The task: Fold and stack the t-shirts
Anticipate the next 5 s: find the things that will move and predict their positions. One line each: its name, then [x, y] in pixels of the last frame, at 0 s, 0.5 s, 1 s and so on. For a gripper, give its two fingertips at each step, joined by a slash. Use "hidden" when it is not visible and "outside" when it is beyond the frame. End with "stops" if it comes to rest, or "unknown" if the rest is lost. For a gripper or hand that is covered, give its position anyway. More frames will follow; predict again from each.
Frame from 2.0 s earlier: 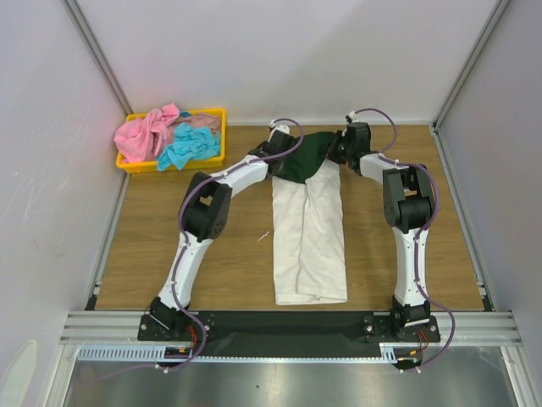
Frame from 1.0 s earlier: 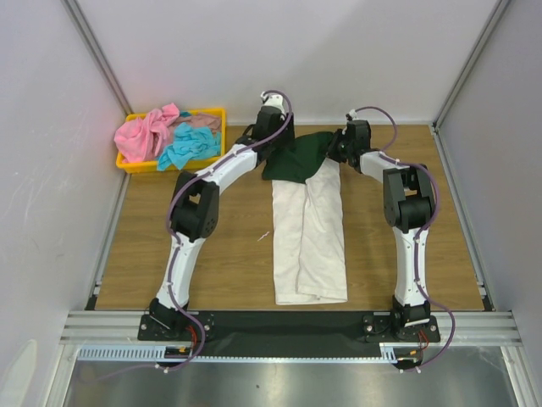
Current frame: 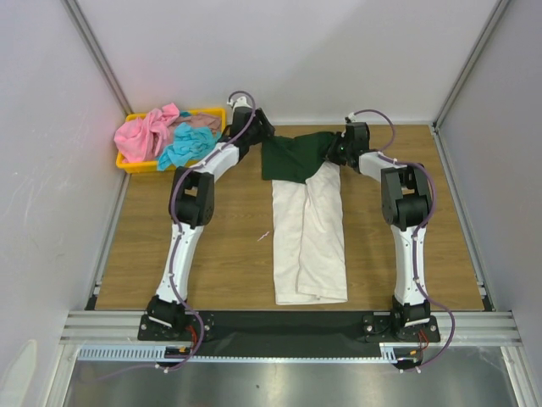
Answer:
robot's left gripper: [262, 136]/[275, 130] [257, 149]/[277, 146] [256, 170]/[274, 166] [261, 172]/[277, 165] [259, 177]/[273, 168] [263, 175]/[269, 170] [264, 174]/[264, 174] [268, 169]/[268, 169] [277, 161]/[277, 161] [290, 164]/[290, 164] [305, 157]/[305, 157]
robot's right gripper: [322, 156]/[323, 157] [315, 149]/[317, 150] [289, 135]/[292, 136] [289, 153]/[291, 153] [291, 156]/[293, 156] [292, 159]/[293, 159] [293, 158]/[295, 159] [301, 153]/[303, 154] [297, 148]/[298, 149] [287, 143]/[289, 143] [298, 140]/[300, 141]

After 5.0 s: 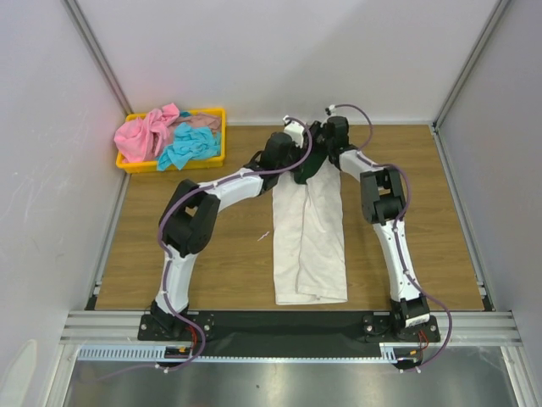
robot's left gripper: [304, 158]/[304, 158] [309, 171]/[319, 175] [269, 165]/[292, 165] [232, 187]/[254, 179] [221, 186]/[243, 176] [218, 187]/[240, 177] [219, 186]/[240, 175] [251, 187]/[271, 180] [271, 187]/[291, 182] [274, 186]/[294, 182] [276, 178]/[296, 173]
robot's right gripper: [296, 142]/[298, 143] [332, 121]/[334, 123] [315, 132]/[321, 133] [264, 166]/[280, 147] [280, 174]/[291, 156] [283, 172]/[290, 160] [289, 165]/[290, 164] [295, 157]/[296, 156] [310, 149]/[310, 149] [314, 149]/[319, 148] [327, 140]/[340, 140]

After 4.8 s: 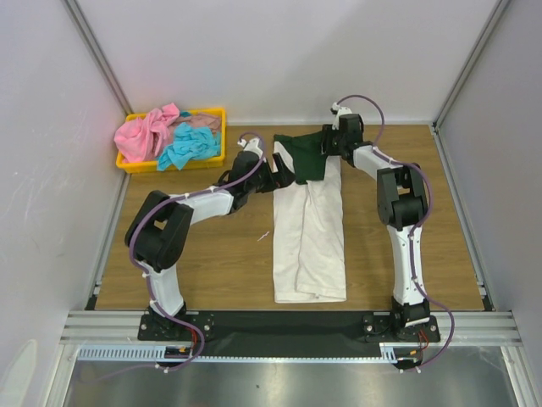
white and green t-shirt: [308, 217] [308, 217] [308, 217] [308, 217] [308, 217] [308, 217] [308, 217] [308, 217] [308, 217] [308, 210] [307, 200]
robot's left gripper: [275, 182]/[295, 177] [275, 178]/[296, 174] [271, 186]/[292, 182] [257, 193]/[280, 190] [261, 250]/[282, 244] [259, 277]/[280, 268] [265, 296]/[284, 286] [270, 296]/[283, 289] [273, 298]/[282, 293] [278, 294]/[278, 294] [274, 270]/[274, 270]
robot's right gripper: [321, 147]/[331, 147] [322, 132]/[333, 134] [315, 170]/[320, 172] [314, 154]/[332, 159] [330, 231]/[353, 241] [336, 266]/[358, 279] [334, 282]/[352, 294] [333, 293]/[346, 301] [339, 293]/[345, 297] [342, 292]/[342, 292] [335, 257]/[335, 257]

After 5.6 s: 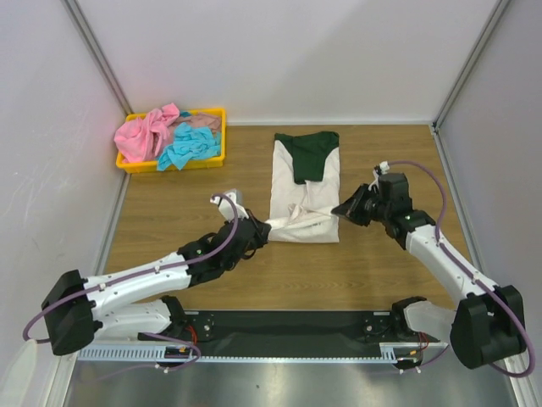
robot's left gripper: [268, 225]/[268, 225] [277, 193]/[277, 193] [278, 191]/[278, 191] [281, 188]/[281, 188] [273, 184]/[287, 179] [273, 160]/[295, 156] [295, 176]/[307, 174] [286, 184]/[295, 179] [280, 185]/[290, 179] [298, 169]/[320, 182] [298, 212]/[315, 228]
robot's right gripper: [334, 211]/[334, 211] [337, 191]/[337, 191] [336, 188]/[336, 188] [335, 185]/[335, 185] [332, 174]/[339, 180] [328, 156]/[341, 164] [319, 173]/[319, 173] [326, 180]/[326, 180] [328, 179]/[329, 180] [328, 158]/[328, 158] [315, 161]/[315, 161]

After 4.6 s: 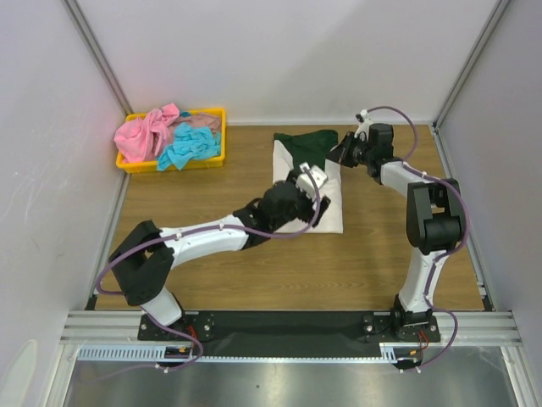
white and green t-shirt: [307, 182] [307, 182] [307, 182] [307, 182] [307, 185] [304, 200] [301, 228] [303, 226] [305, 224] [305, 217] [305, 211]
robot's left gripper: [306, 188]/[326, 205] [297, 217]/[314, 234] [299, 223]/[313, 242] [301, 217]/[315, 235] [309, 225]/[311, 228] [305, 249]/[305, 249] [299, 286]/[299, 286] [298, 282]/[298, 282] [300, 239]/[300, 239] [312, 196]/[312, 196] [307, 186]/[307, 186]
robot's right gripper: [326, 157]/[326, 157] [311, 163]/[312, 163] [310, 167]/[310, 167] [309, 166]/[309, 166] [310, 165]/[310, 165] [311, 170]/[312, 170] [301, 201]/[301, 201] [303, 214]/[303, 214] [316, 187]/[316, 187] [342, 179]/[342, 179] [346, 188]/[346, 188]

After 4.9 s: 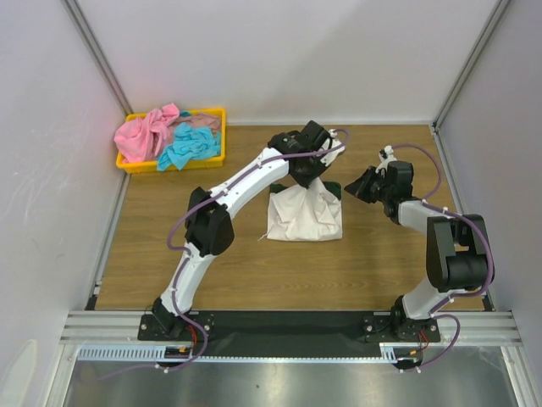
robot's left gripper: [308, 185]/[308, 185] [277, 161]/[301, 174] [254, 198]/[279, 194] [271, 196]/[290, 189] [274, 198]/[290, 192] [278, 184]/[278, 184] [272, 184]/[272, 184] [262, 196]/[262, 196] [274, 187]/[274, 187] [273, 178]/[273, 178] [279, 175]/[280, 175]
robot's right gripper: [346, 188]/[346, 188] [348, 181]/[352, 182] [319, 192]/[340, 189] [317, 194]/[339, 190] [320, 190]/[332, 188] [324, 186]/[325, 185] [323, 184]/[324, 183] [322, 201]/[323, 201] [328, 198]/[329, 198] [322, 191]/[323, 191] [329, 186]/[331, 187]

